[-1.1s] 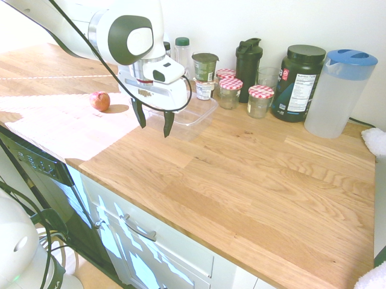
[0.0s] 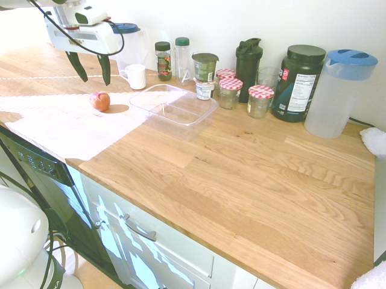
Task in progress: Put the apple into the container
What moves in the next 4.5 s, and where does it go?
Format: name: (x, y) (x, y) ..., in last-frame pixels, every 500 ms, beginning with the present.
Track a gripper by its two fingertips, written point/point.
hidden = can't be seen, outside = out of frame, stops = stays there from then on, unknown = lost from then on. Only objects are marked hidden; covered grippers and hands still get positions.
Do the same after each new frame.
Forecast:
red apple: (100, 101) (99, 101) (99, 101) (100, 99) (104, 93) (122, 75) (156, 67) (173, 96) (175, 114) (174, 116)
gripper: (108, 84)/(88, 81) (96, 97)/(75, 96) (104, 98)/(84, 98) (106, 98)/(87, 98) (108, 96)/(93, 96) (126, 72)/(112, 70) (164, 62)/(149, 60) (180, 96)/(165, 91) (182, 113)/(168, 108) (182, 115)/(167, 109)

